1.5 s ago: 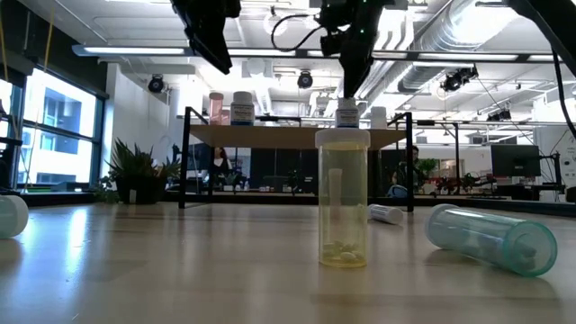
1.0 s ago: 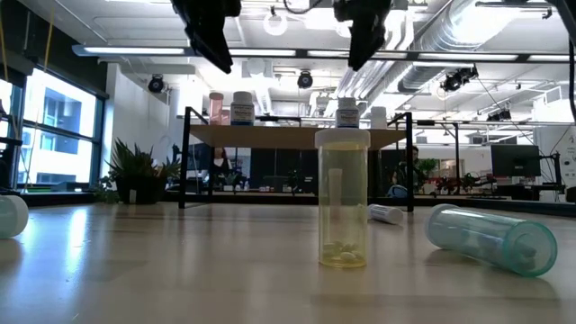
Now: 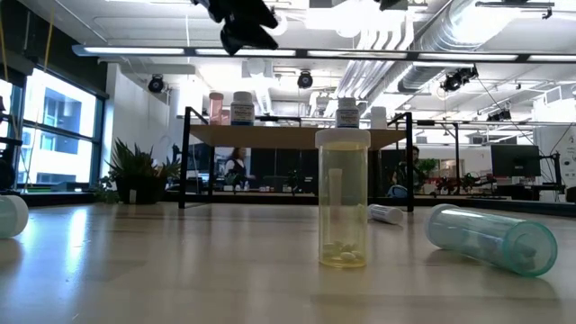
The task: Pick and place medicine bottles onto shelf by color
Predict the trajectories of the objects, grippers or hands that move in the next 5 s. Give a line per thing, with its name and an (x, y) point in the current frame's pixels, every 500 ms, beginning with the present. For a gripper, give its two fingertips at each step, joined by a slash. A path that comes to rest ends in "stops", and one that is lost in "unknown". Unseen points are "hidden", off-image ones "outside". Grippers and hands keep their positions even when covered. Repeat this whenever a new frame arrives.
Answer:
clear pill bottle with white cap: hidden hidden hidden hidden hidden hidden hidden hidden hidden (156, 66) (201, 55)
robot's left gripper: (278, 47)/(278, 28) (290, 64)/(292, 50) (227, 89)/(219, 65) (71, 78)/(31, 32) outside outside outside outside (13, 97)/outside (191, 69)/(188, 61) (232, 69)/(231, 68)
robot's right gripper: (375, 3)/(380, 12) outside/(387, 3) outside/(387, 4) outside/(387, 5) outside/(388, 5) outside/(390, 6) stops

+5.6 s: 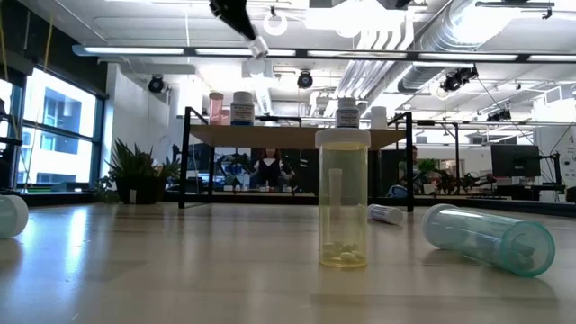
clear pill bottle with white cap: (254, 41) (259, 65) (262, 89) (260, 107) (256, 110) stops
robot's left gripper: (251, 39)/(253, 39) (262, 56)/(261, 54) (259, 89)/(258, 87) (260, 102)/(258, 100) (254, 106)/(252, 105) (254, 107)/(251, 106) (256, 107)/(253, 107) (255, 105)/(252, 105) (258, 99)/(254, 99) (256, 97)/(252, 99) (257, 72)/(253, 73)
robot's right gripper: (387, 0)/(396, 10) (387, 2)/(398, 11) (387, 2)/(398, 11) (387, 2)/(398, 11) (387, 2)/(398, 11) (387, 2)/(398, 12) (387, 2)/(398, 12) (386, 1)/(398, 12) (391, 3)/(403, 13) (393, 4)/(406, 14) outside/(403, 2)

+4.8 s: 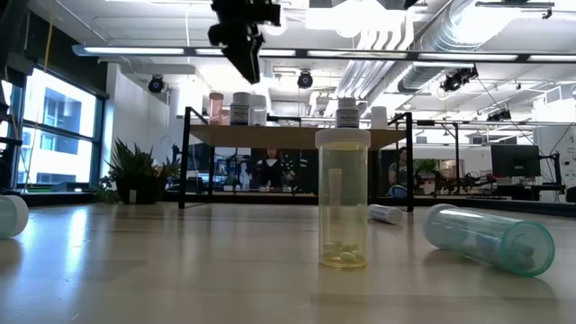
yellow pill bottle: (343, 198) (343, 198) (343, 198) (343, 198) (343, 198) (343, 198) (343, 198) (343, 198) (343, 198) (336, 185) (325, 163)
robot's left gripper: (257, 83)/(253, 85) (255, 50)/(252, 48) (243, 3)/outside (206, 1)/outside (196, 9)/outside outside outside outside outside outside outside
robot's right gripper: outside/(405, 9) outside (365, 1)/(370, 17) outside outside/(396, 26) outside/(374, 4) outside (337, 20)/(317, 71) (348, 123)/(321, 150) (344, 146)/(323, 163) (341, 148)/(329, 160)

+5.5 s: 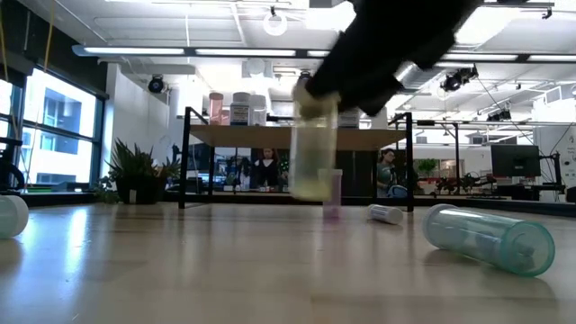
yellow pill bottle: (314, 140) (288, 40) (325, 41) (346, 55) (345, 86) (346, 106) (349, 109) stops
robot's left gripper: outside outside outside outside (176, 5)/outside (179, 10)/outside (179, 9)/outside (176, 8)/outside (176, 8)/outside (149, 12)/outside (110, 11)/outside
robot's right gripper: (313, 94)/(307, 112) (288, 15)/(290, 32) (322, 15)/(324, 24) (347, 34)/(351, 39) (345, 75)/(350, 80) (339, 100)/(343, 104) (347, 106)/(351, 109) (346, 106)/(354, 111) (347, 95)/(355, 101) (351, 76)/(360, 83) (355, 65)/(363, 73)

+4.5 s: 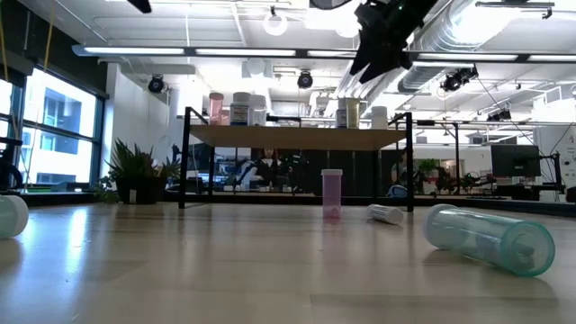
teal pill bottle: (5, 217) (5, 217) (5, 217) (5, 217) (5, 217) (5, 217) (8, 215) (22, 209) (36, 202) (183, 132) (318, 53)
robot's left gripper: (149, 12)/outside (110, 11)/outside (11, 37)/(30, 20) outside/(3, 27) outside outside outside outside outside (174, 154)/(180, 150) (319, 69)/(327, 57)
robot's right gripper: (351, 76)/(360, 83) (355, 65)/(363, 73) (355, 66)/(364, 74) (355, 60)/(363, 71) (353, 42)/(359, 57) (359, 29)/(362, 46) (363, 29)/(367, 46) (364, 29)/(368, 46) (377, 2)/(377, 27) (376, 4)/(376, 28) outside

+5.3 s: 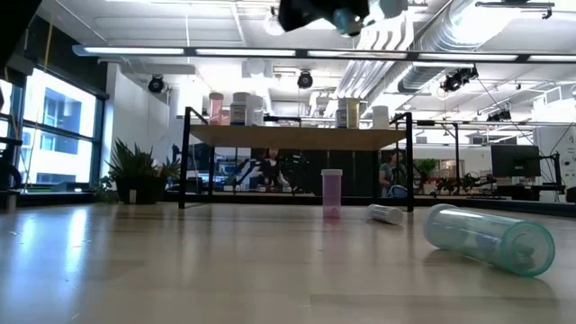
robot's left gripper: (358, 34)/(365, 23) (344, 4)/outside outside outside outside outside outside outside outside outside outside

